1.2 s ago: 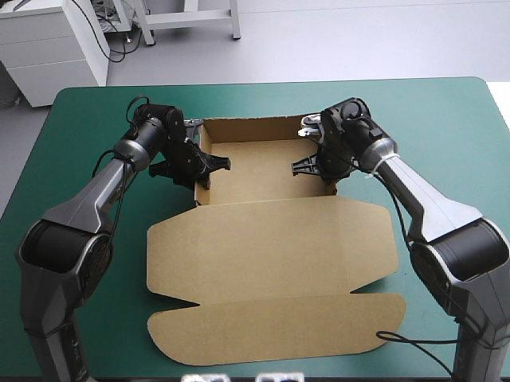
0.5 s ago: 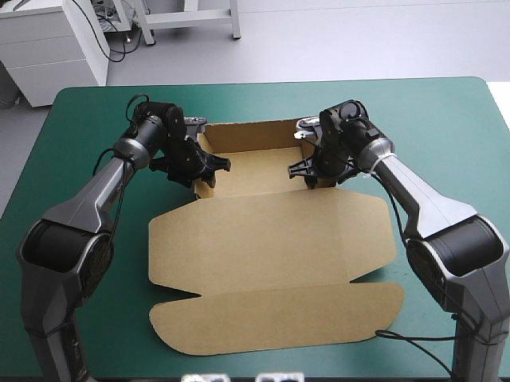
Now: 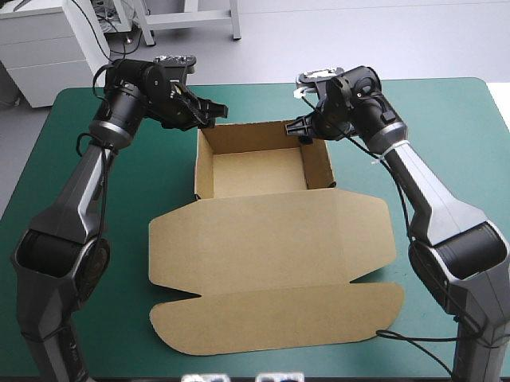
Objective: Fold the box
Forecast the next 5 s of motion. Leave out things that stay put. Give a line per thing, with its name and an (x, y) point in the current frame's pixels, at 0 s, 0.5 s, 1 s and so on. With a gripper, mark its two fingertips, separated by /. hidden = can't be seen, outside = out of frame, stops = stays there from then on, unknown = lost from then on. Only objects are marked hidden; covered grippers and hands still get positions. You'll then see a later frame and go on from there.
open brown cardboard box: (273, 237) (273, 237) (273, 237) (273, 237) (273, 237) (278, 233) (332, 140) (389, 160) (424, 173) stops
left gripper: (182, 129)/(210, 127) (170, 112)/(192, 99) (121, 188)/(130, 190) (72, 265)/(69, 282) (97, 294)/(91, 310) (104, 292)/(97, 309) stops
right gripper: (305, 142)/(335, 138) (315, 125)/(345, 121) (316, 151)/(344, 146) (316, 177)/(343, 170) (312, 187)/(335, 185) (328, 178)/(335, 177) (395, 94)/(402, 92) (454, 126)/(461, 126) (489, 148)/(502, 149) (484, 119)/(507, 124) (415, 107)/(465, 113)

